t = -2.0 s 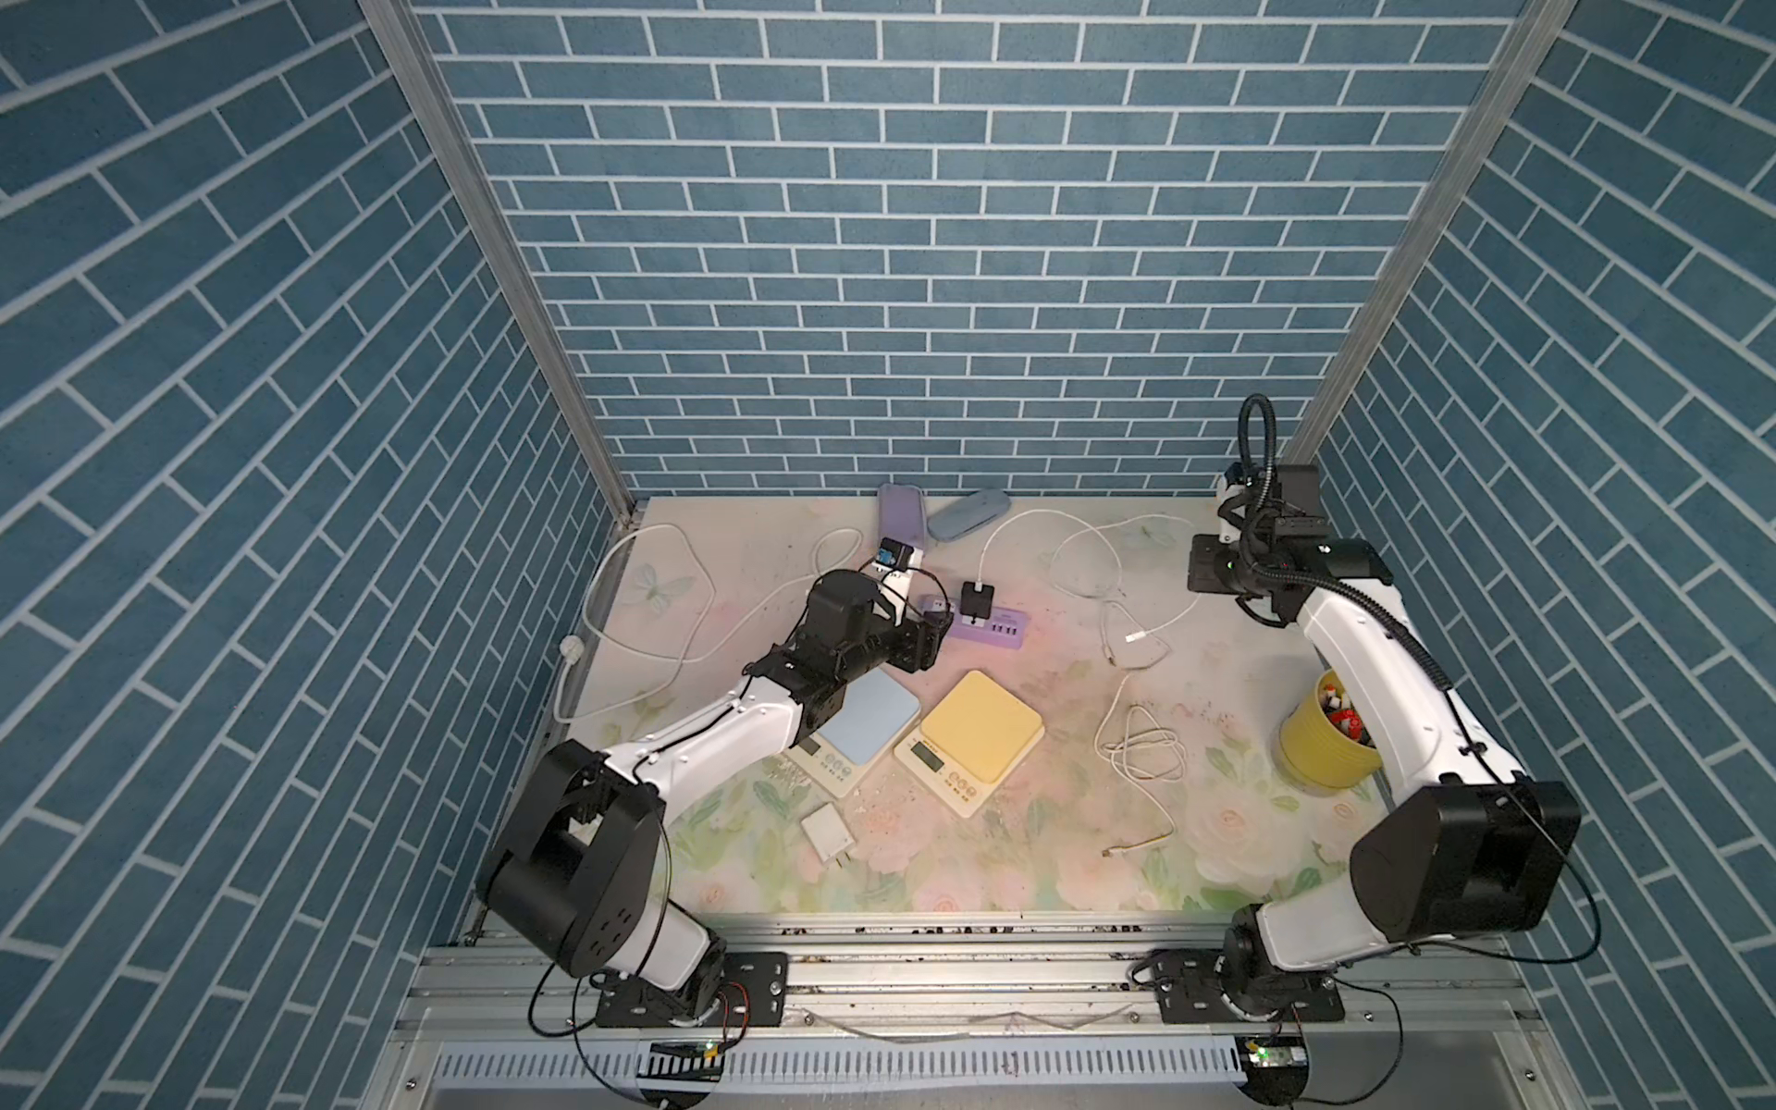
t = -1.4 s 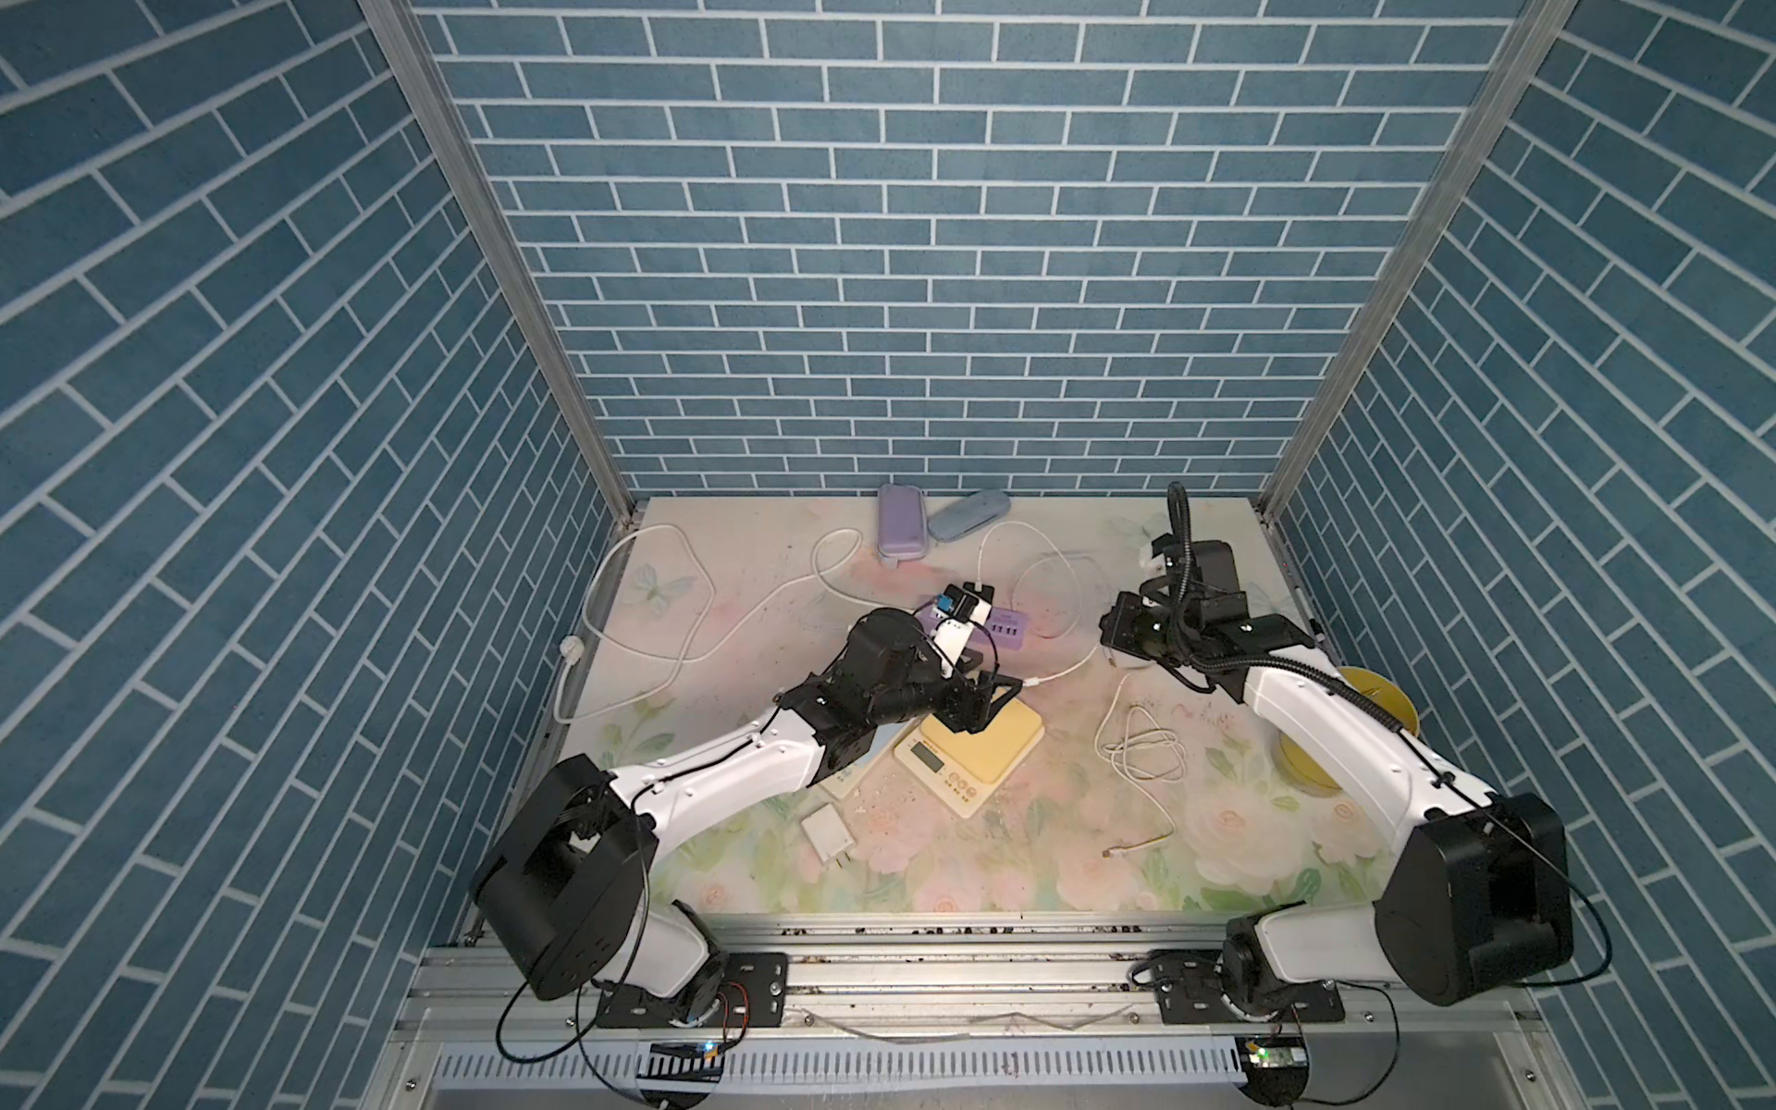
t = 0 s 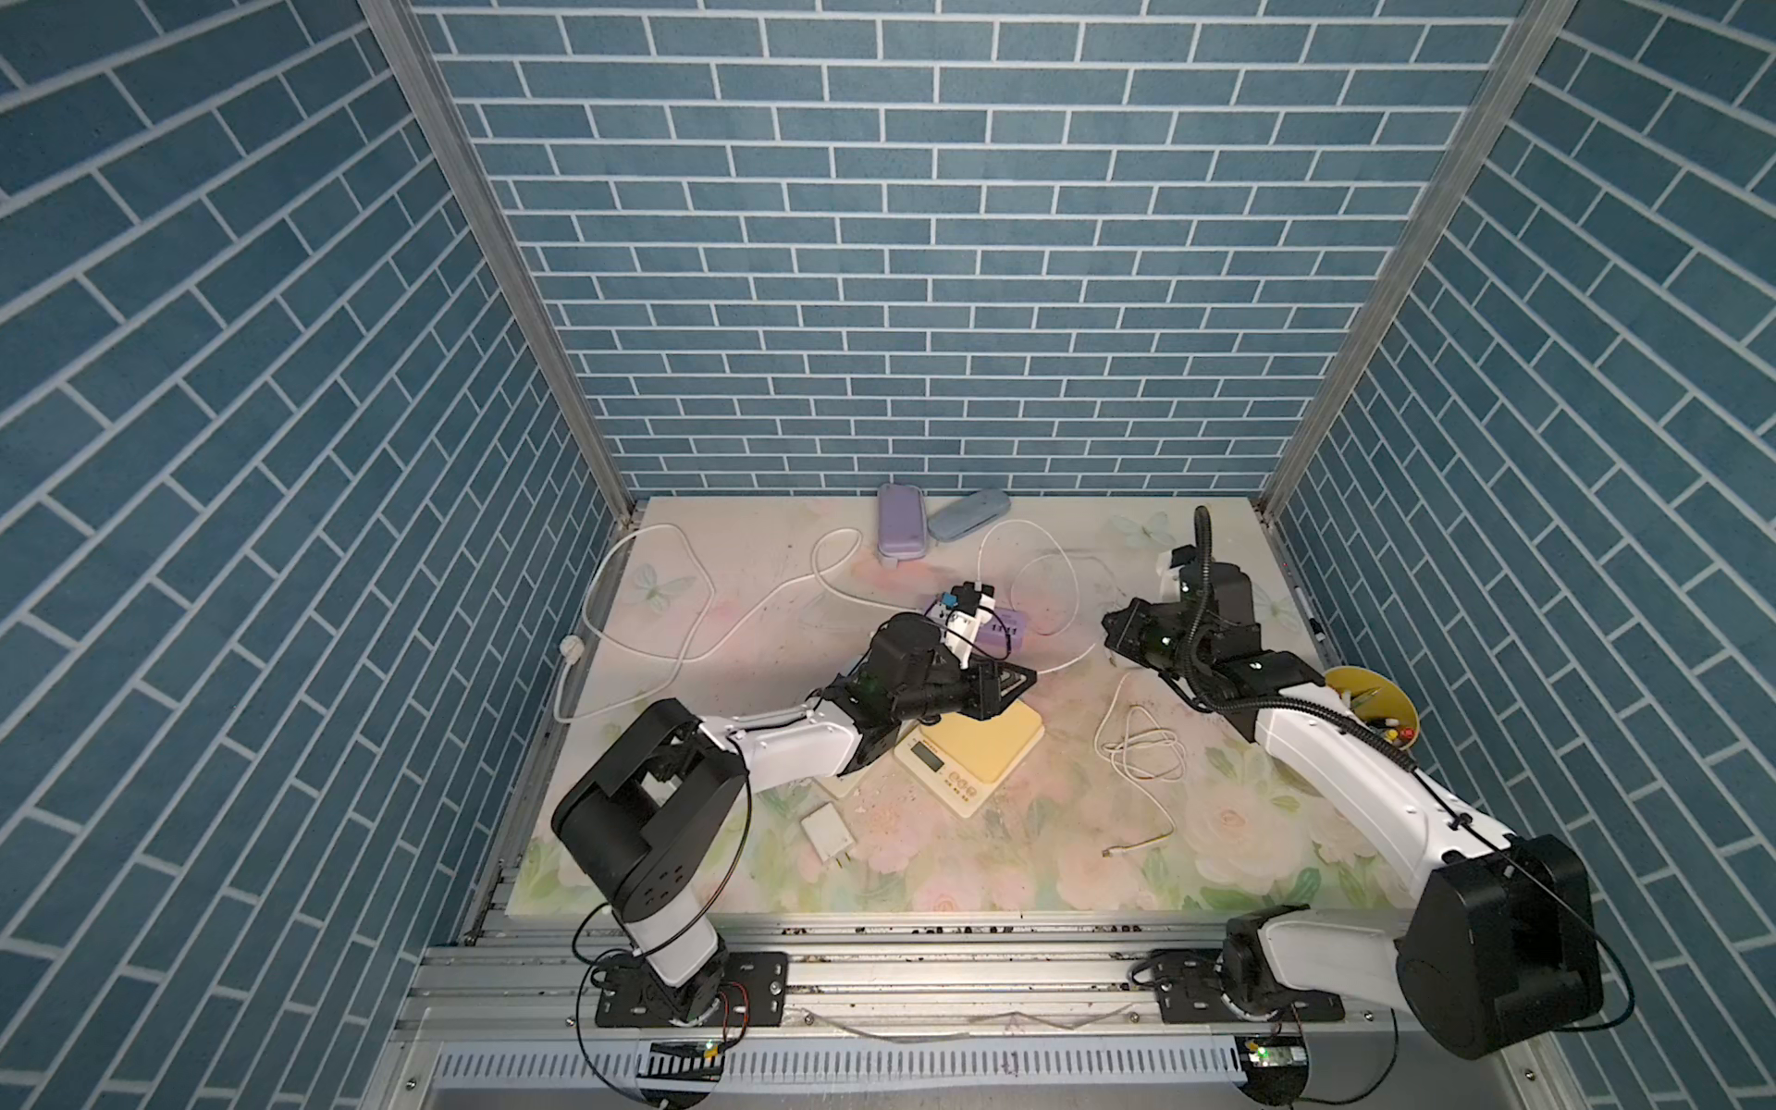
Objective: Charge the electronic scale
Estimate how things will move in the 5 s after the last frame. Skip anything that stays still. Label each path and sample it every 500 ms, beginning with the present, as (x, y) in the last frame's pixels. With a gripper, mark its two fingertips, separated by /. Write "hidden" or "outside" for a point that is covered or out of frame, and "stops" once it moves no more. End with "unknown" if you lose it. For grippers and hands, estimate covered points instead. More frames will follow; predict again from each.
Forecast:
robot's left gripper: (1022, 675)/(1035, 678) (1011, 677)/(1014, 678) (968, 670)/(969, 671) (969, 688)/(971, 689) (966, 687)/(972, 690) (904, 684)/(931, 687) (904, 701)/(933, 705) (911, 713)/(942, 722) (922, 723)/(955, 731) stops
robot's right gripper: (1106, 620)/(1106, 621) (1094, 624)/(1110, 629) (1000, 697)/(1014, 679) (983, 700)/(990, 686) (980, 697)/(980, 695) (1025, 773)/(1026, 772) (1025, 822)/(1025, 821) (1028, 833)/(1030, 832) (1043, 841)/(1044, 840) (1038, 842)/(1039, 841) (1013, 834)/(1014, 833)

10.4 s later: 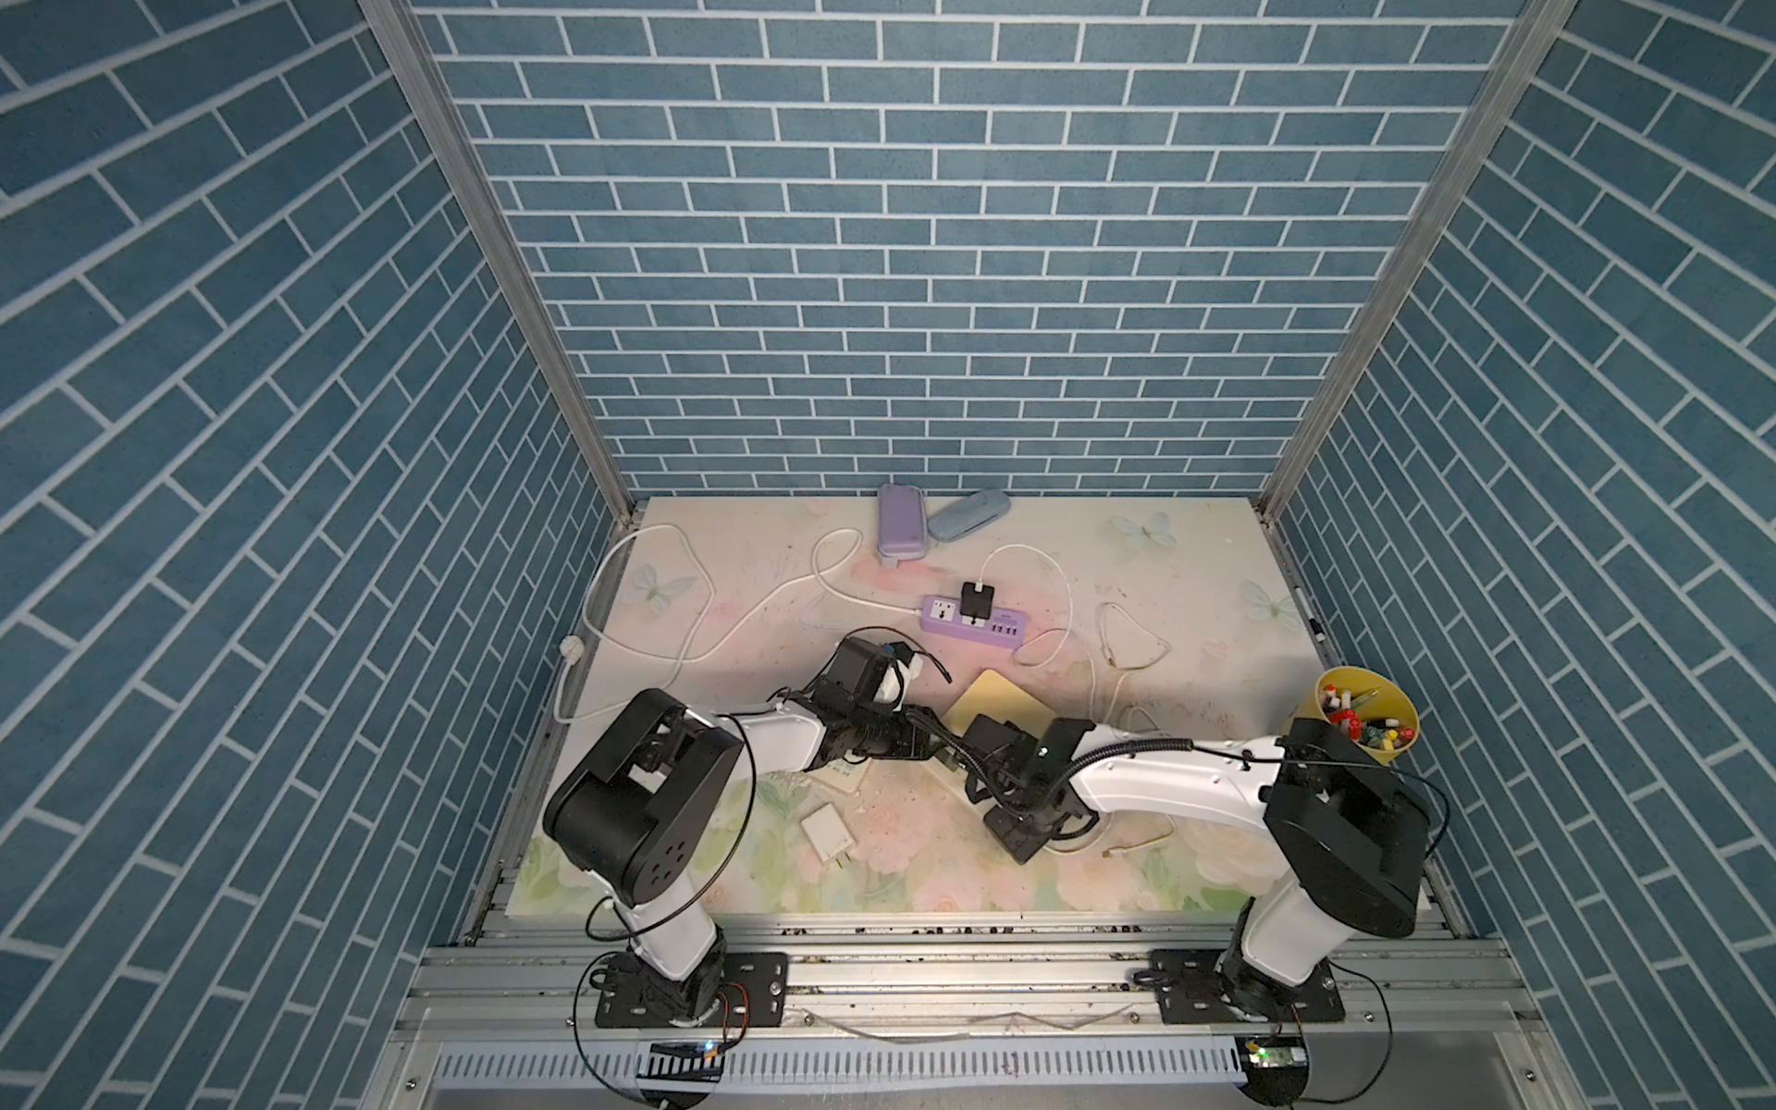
robot's left gripper: (923, 742)/(950, 742) (923, 740)/(950, 741) (926, 739)/(953, 740) (930, 740)/(957, 741) (932, 740)/(957, 740) (931, 748)/(961, 749) (926, 754)/(961, 757) (837, 734)/(895, 741) (769, 833)/(830, 826) (802, 833)/(849, 821) (818, 824)/(852, 818)
robot's right gripper: (1021, 830)/(1022, 829) (1020, 826)/(1021, 825) (1019, 822)/(1020, 821) (1023, 817)/(1024, 816) (1027, 814)/(1028, 812) (1024, 797)/(1033, 784) (1034, 765)/(1056, 746) (1035, 724)/(1059, 709) (1016, 721)/(1039, 706) (1019, 733)/(1042, 719) (1030, 721)/(1056, 713)

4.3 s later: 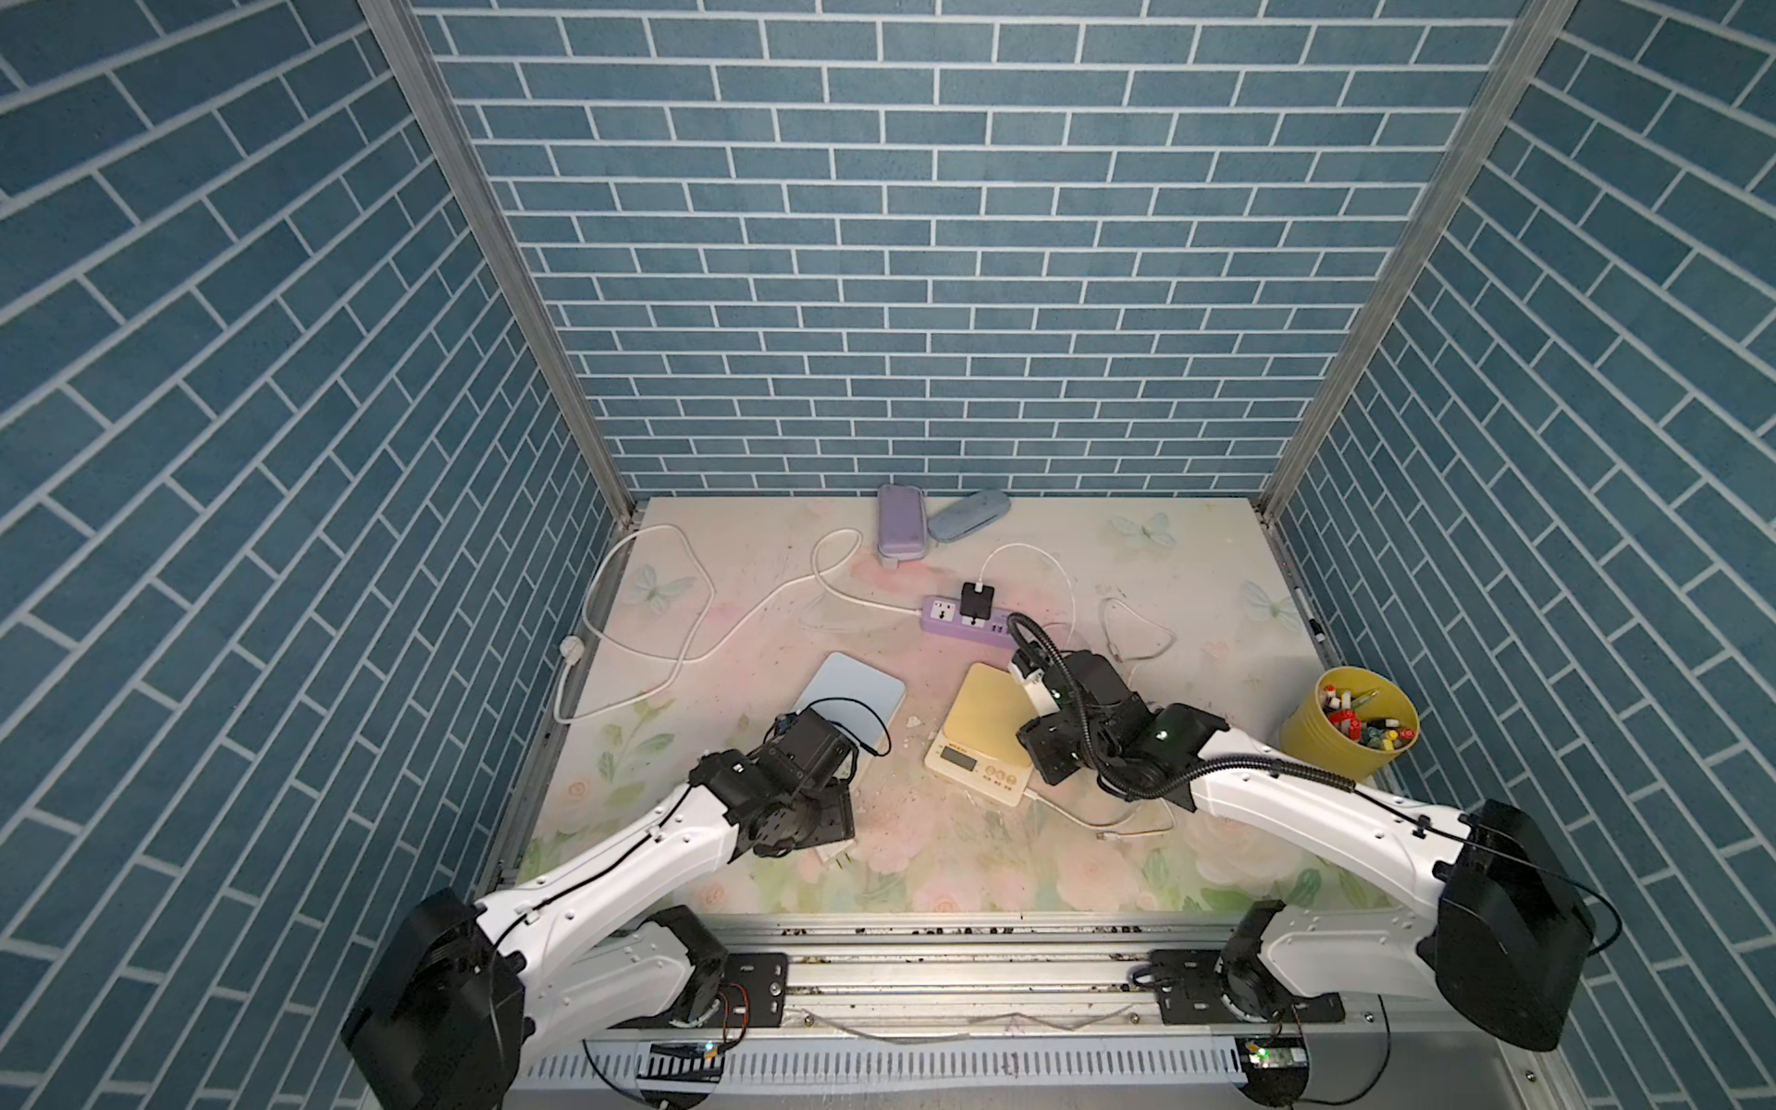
white charger plug: (827, 832) hidden hidden (916, 705) (905, 705) (905, 707) (906, 709) (909, 714) (911, 719) (911, 714) (905, 685)
robot's left gripper: (796, 828)/(845, 818) (816, 833)/(848, 825) (848, 733)/(882, 727) (898, 691)/(929, 682) (880, 692)/(910, 680) (883, 697)/(912, 684) (880, 698)/(908, 685) (877, 710)/(918, 697) (879, 718)/(920, 703) (899, 719)/(920, 707) (882, 630)/(911, 625)
robot's right gripper: (1021, 735)/(1044, 721) (1023, 728)/(1047, 716) (999, 720)/(1024, 711) (922, 718)/(951, 699) (908, 733)/(933, 712) (895, 721)/(920, 698) (890, 712)/(898, 705) (911, 739)/(918, 725) (915, 741)/(921, 726) (913, 738)/(919, 722) (948, 679)/(970, 656)

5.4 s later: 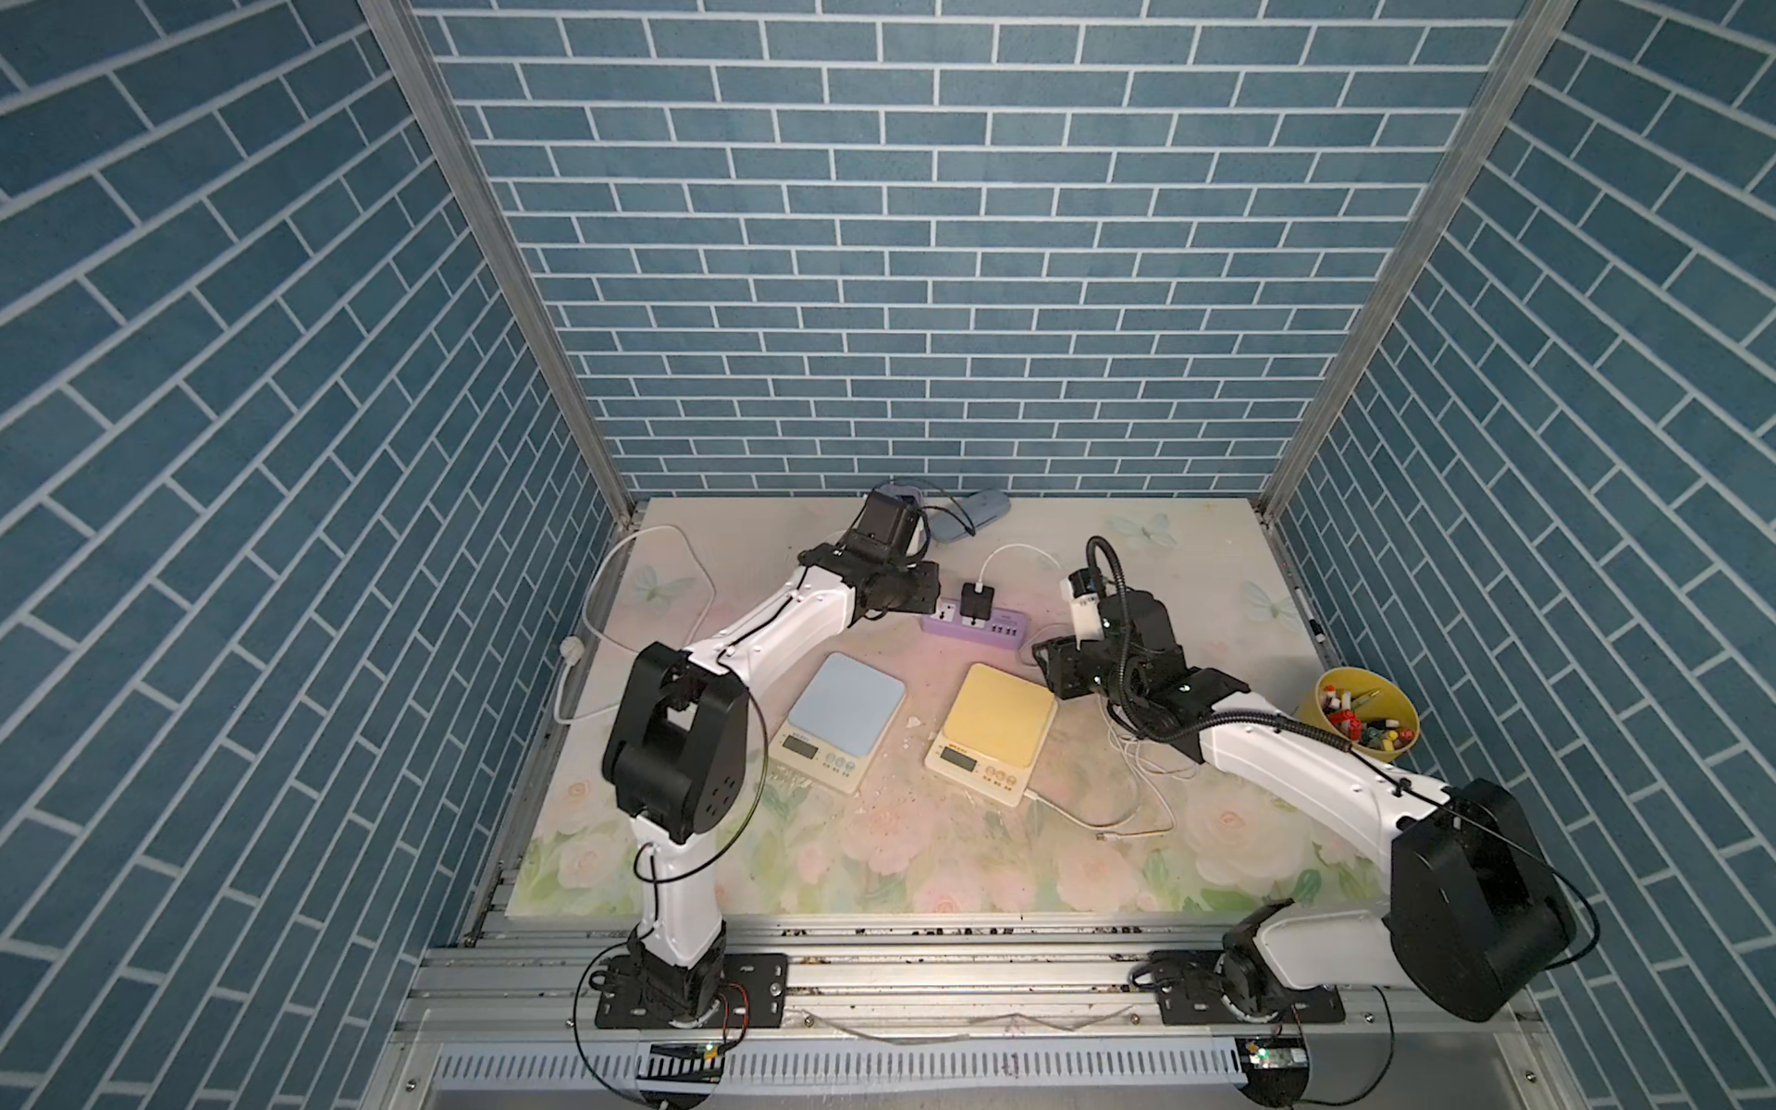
robot's left gripper: (907, 586)/(937, 587) (927, 570)/(955, 575) (933, 583)/(962, 588) (932, 587)/(961, 592) (925, 592)/(962, 596) (919, 561)/(966, 567) (898, 603)/(944, 614) (900, 604)/(946, 616) (902, 617)/(947, 629) (917, 596)/(960, 609) (965, 573)/(998, 588)
robot's right gripper: (1036, 648)/(1064, 643) (1043, 655)/(1067, 655) (1053, 659)/(1077, 660) (1063, 681)/(1087, 682) (1106, 685)/(1139, 691) (1178, 721)/(1214, 740) (1154, 643)/(1179, 653) (1112, 639)/(1139, 644) (1116, 659)/(1122, 659) (1105, 628)/(1106, 628) (1014, 623)/(1014, 623)

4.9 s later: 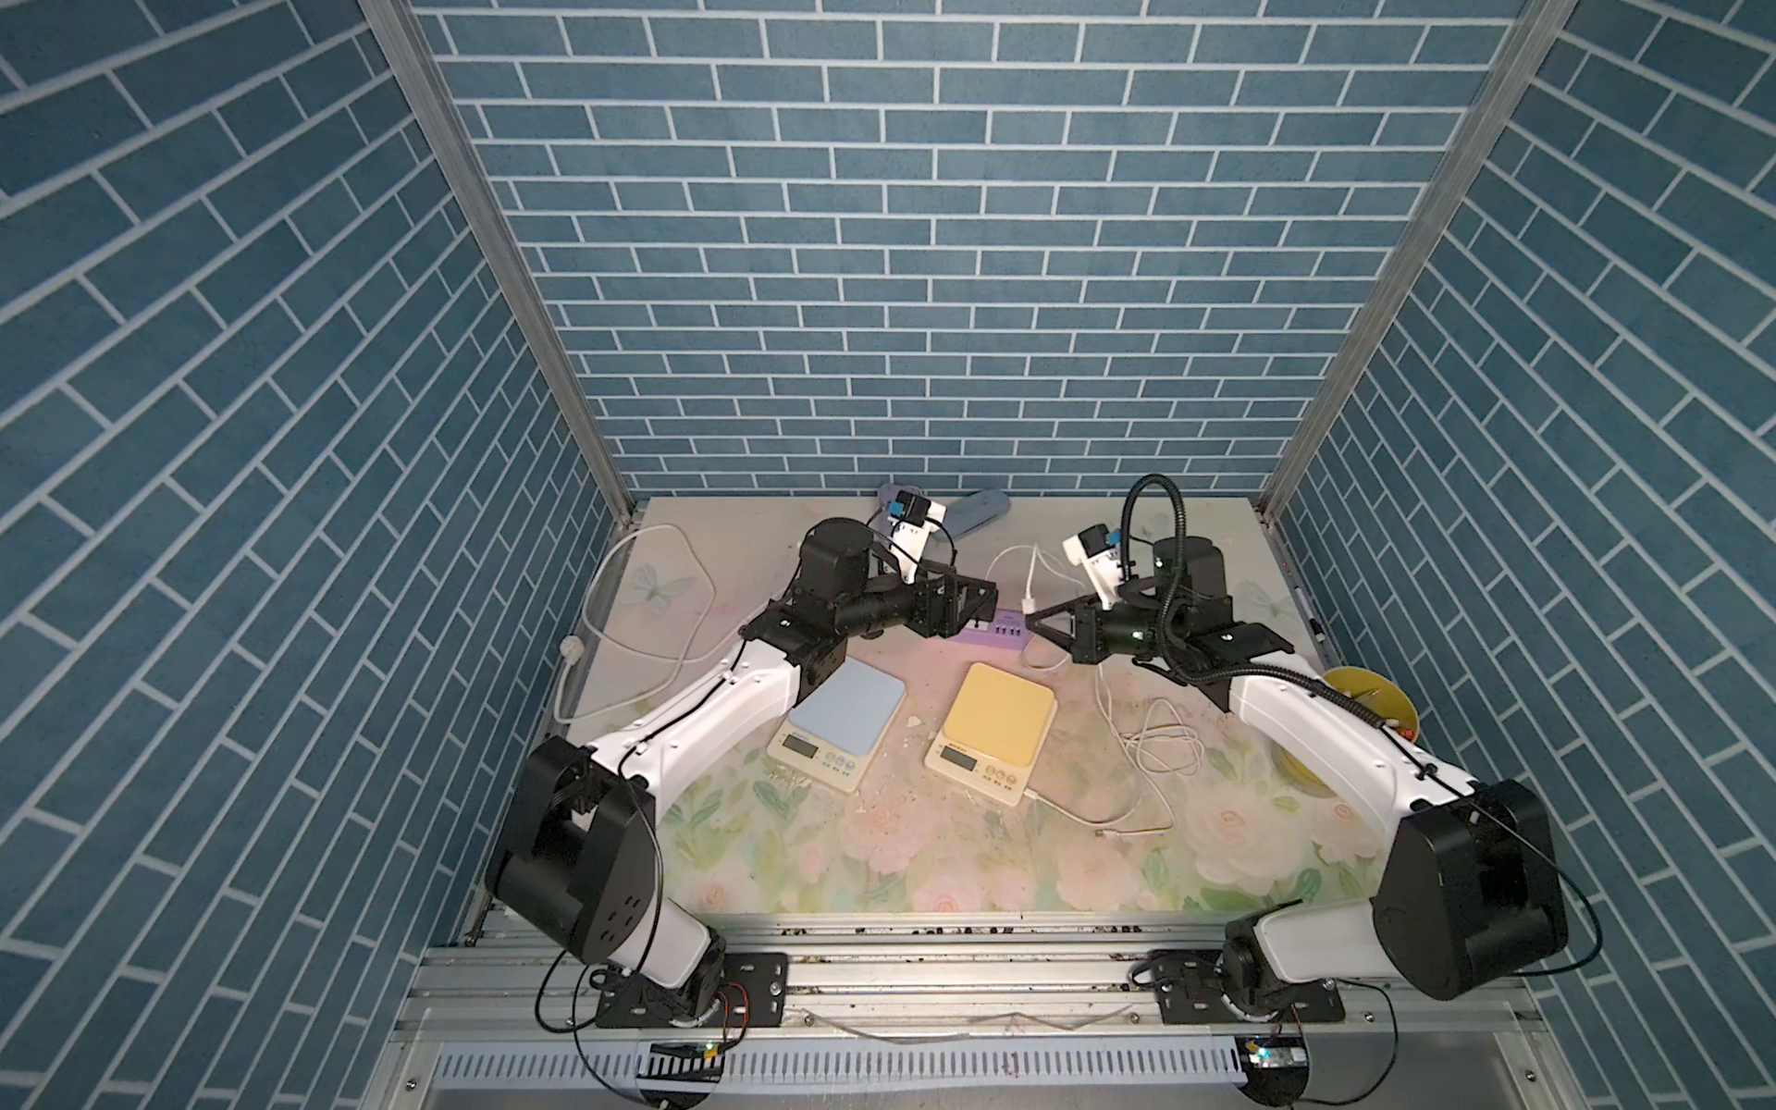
robot's left gripper: (957, 571)/(993, 588) (974, 581)/(994, 591) (994, 590)/(1001, 595) (1003, 599)/(1005, 600) (986, 623)/(989, 625) (981, 640)/(983, 643) (970, 632)/(988, 650) (970, 622)/(985, 637) (981, 629)/(986, 634) (976, 635)/(977, 636) (973, 643)/(974, 644)
robot's right gripper: (1030, 620)/(1030, 620) (1005, 611)/(1005, 611) (1000, 612)/(1001, 611) (996, 620)/(1002, 611) (1030, 588)/(1049, 590) (980, 617)/(991, 619) (983, 611)/(984, 611) (993, 592)/(994, 593) (992, 587)/(993, 588) (985, 592)/(997, 604) (971, 612)/(984, 619)

